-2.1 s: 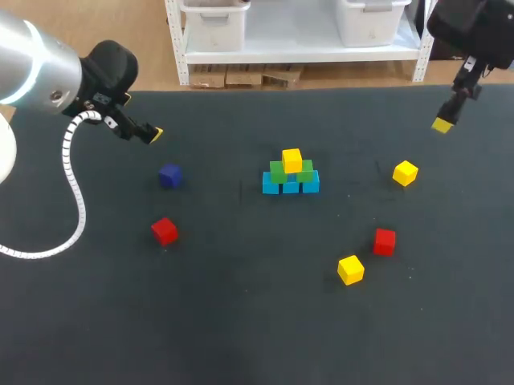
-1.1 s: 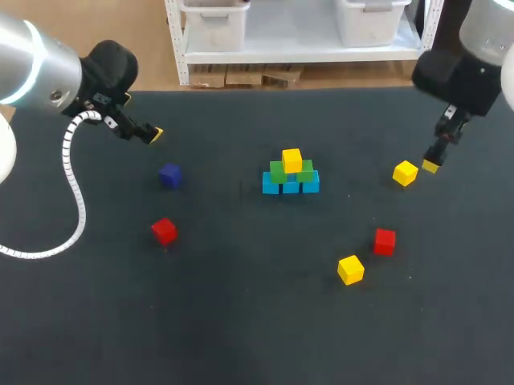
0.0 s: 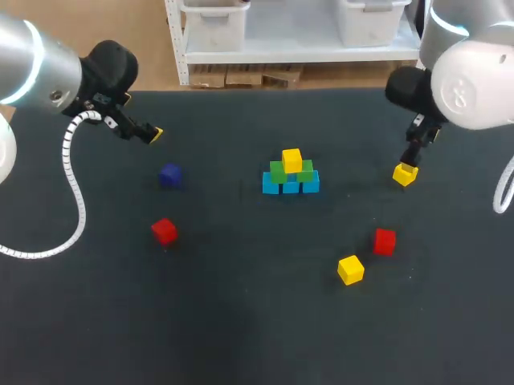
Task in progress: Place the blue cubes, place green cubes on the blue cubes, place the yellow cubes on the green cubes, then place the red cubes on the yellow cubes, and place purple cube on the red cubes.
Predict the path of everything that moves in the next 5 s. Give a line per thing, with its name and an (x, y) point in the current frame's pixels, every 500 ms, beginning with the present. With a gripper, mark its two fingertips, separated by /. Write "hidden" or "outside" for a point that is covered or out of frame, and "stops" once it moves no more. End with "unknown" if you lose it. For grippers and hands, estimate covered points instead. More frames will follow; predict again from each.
yellow cube: (405, 173) (405, 173) (405, 173) (404, 173) (404, 172) (397, 156) (391, 140) (375, 141) (356, 147) (339, 153) (329, 154)
robot's right gripper: (410, 170)/(429, 141) (405, 177)/(424, 150) (400, 178)/(420, 153) (403, 180)/(418, 161) (406, 176)/(413, 168) (413, 154)/(417, 145) (397, 138)/(399, 127) (376, 144)/(376, 132) (361, 150)/(360, 138) (345, 156)/(341, 144) (334, 156)/(330, 144)

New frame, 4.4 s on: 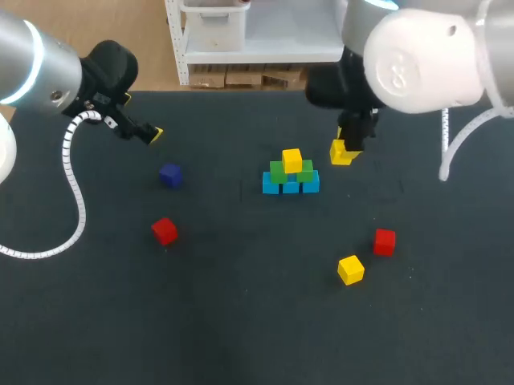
yellow cube: (341, 152) (331, 154) (320, 155) (317, 156) (313, 157) (312, 159) stops
robot's right gripper: (348, 156)/(344, 143) (336, 156)/(332, 144) (327, 157)/(322, 145) (321, 158)/(317, 147) (320, 159)/(315, 148) (319, 161)/(314, 150) (315, 163)/(311, 152) stops

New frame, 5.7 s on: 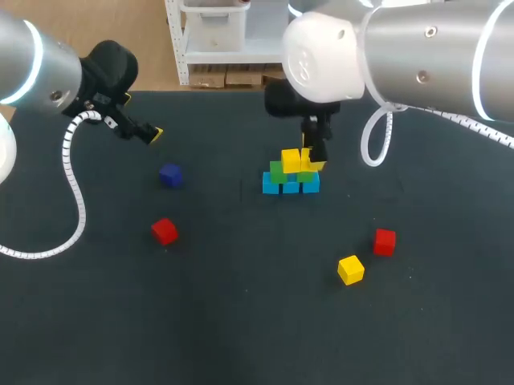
robot's right gripper: (316, 167)/(310, 148) (318, 173)/(309, 143) (314, 162)/(311, 152) (315, 164)/(311, 152) (318, 171)/(309, 145) (319, 167)/(311, 138) (331, 147)/(327, 116) (348, 143)/(344, 109) (357, 170)/(352, 132) (355, 213)/(344, 171) (357, 239)/(344, 198)

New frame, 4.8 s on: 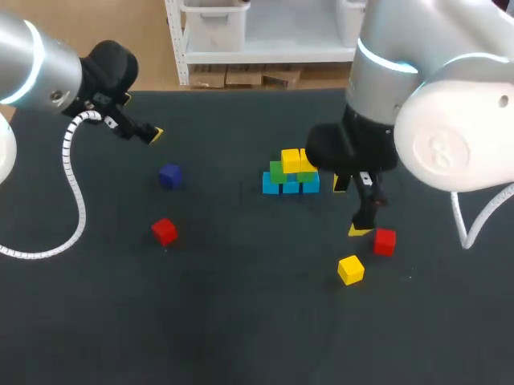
yellow cube: (351, 270) (351, 270) (351, 270) (351, 270) (351, 270) (351, 270) (345, 268) (318, 258) (291, 247) (267, 239) (256, 241)
robot's right gripper: (355, 232)/(340, 191) (364, 245)/(355, 203) (369, 241)/(361, 199) (360, 242)/(347, 200) (364, 274)/(344, 233) (361, 291)/(342, 248) (355, 280)/(344, 256) (338, 271)/(331, 256) (304, 260)/(296, 244) (265, 243)/(256, 228) (243, 245)/(234, 231)

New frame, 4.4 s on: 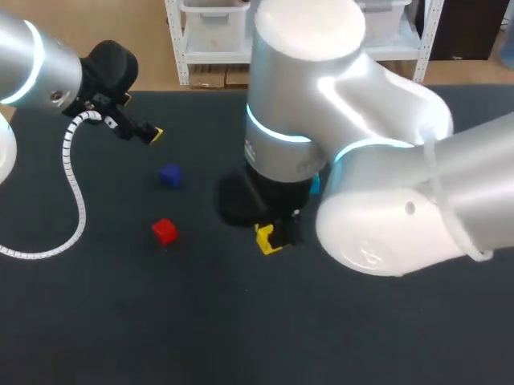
yellow cube: (269, 239) (258, 241) (247, 243) (236, 245) (224, 255) (216, 261) stops
robot's right gripper: (272, 245)/(263, 230) (247, 245)/(238, 231) (240, 253)/(232, 240) (237, 250)/(229, 237) (242, 256)/(222, 223) (265, 221)/(249, 180) (311, 198)/(304, 152) (357, 173)/(366, 127) (392, 170)/(411, 127) (409, 161)/(433, 120) (409, 162)/(433, 121)

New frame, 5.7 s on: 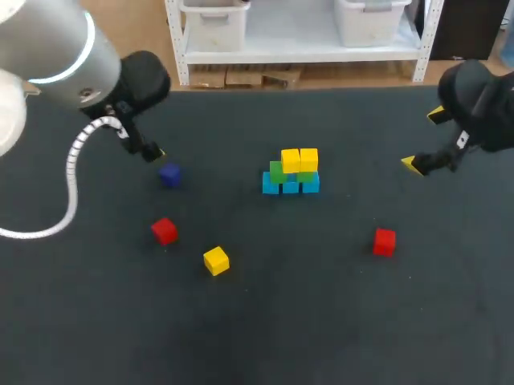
robot's left gripper: (135, 109)/(155, 152) (155, 146)/(174, 185) (173, 181)/(190, 220) (194, 196)/(210, 232) (197, 189)/(210, 226) (181, 183)/(199, 217) (208, 209)/(227, 244) (204, 226)/(224, 261) (208, 243)/(229, 278) (209, 249)/(224, 275) (217, 255)/(222, 268)

